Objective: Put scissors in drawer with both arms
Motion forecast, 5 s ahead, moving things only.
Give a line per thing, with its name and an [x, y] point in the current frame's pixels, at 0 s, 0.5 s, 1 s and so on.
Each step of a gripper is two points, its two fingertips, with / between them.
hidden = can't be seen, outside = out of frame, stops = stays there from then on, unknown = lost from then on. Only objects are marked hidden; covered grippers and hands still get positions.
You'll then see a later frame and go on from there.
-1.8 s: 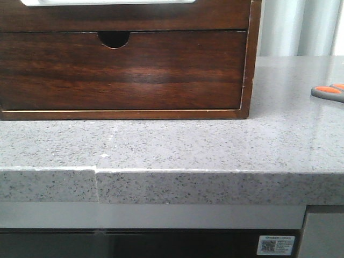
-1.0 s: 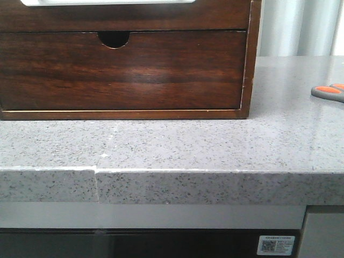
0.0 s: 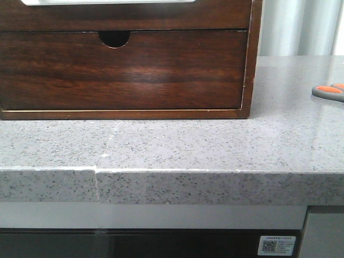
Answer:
dark wooden drawer with white handle: [124, 15] [124, 15] [124, 15] [124, 15] [124, 15] [125, 16] [131, 19] [135, 22] [137, 22] stops
left gripper: outside outside outside outside [50, 8]/[37, 1] [62, 3]/[56, 0] [29, 6]/[27, 0] [8, 9]/[6, 3] outside outside outside

